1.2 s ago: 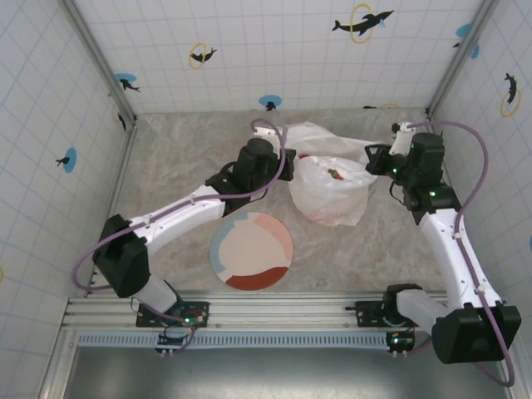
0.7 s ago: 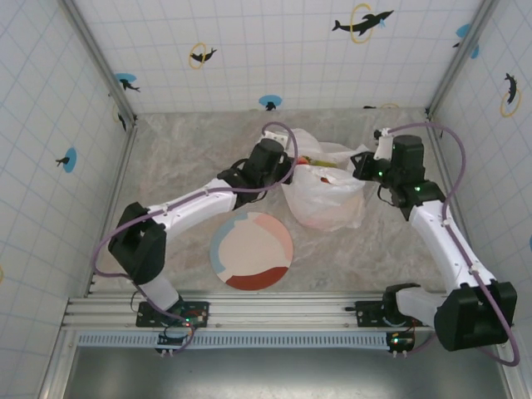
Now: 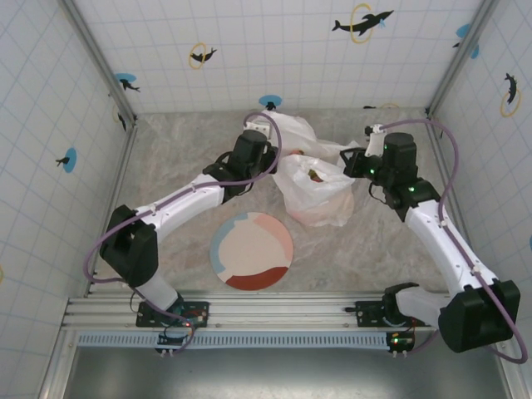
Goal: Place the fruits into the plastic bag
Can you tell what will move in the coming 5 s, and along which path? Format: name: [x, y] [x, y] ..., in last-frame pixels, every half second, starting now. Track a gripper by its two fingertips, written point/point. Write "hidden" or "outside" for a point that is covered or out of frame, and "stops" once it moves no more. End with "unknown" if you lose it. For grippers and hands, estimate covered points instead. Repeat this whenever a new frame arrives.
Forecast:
white plastic bag: [313, 170] [317, 167] [311, 173] [305, 176] [303, 179] stops
red fruit with green leaves: [316, 176] [319, 174] [320, 177] [308, 180] [300, 182] stops
robot's left gripper: [271, 149]/[271, 149] [285, 142]/[285, 142] [275, 146]/[276, 146] [259, 152]/[280, 153] [238, 162]/[265, 163] [205, 172]/[234, 169] [165, 190]/[193, 178] [152, 210]/[180, 201] [149, 216]/[177, 208] [154, 212]/[182, 205] [154, 211]/[182, 204]
robot's right gripper: [341, 152]/[341, 152] [346, 140]/[346, 140] [347, 163]/[347, 163] [338, 148]/[360, 149] [347, 137]/[377, 138] [367, 136]/[398, 140] [382, 171]/[414, 179] [378, 205]/[407, 214] [376, 207]/[405, 214] [374, 203]/[403, 209] [374, 202]/[403, 208]

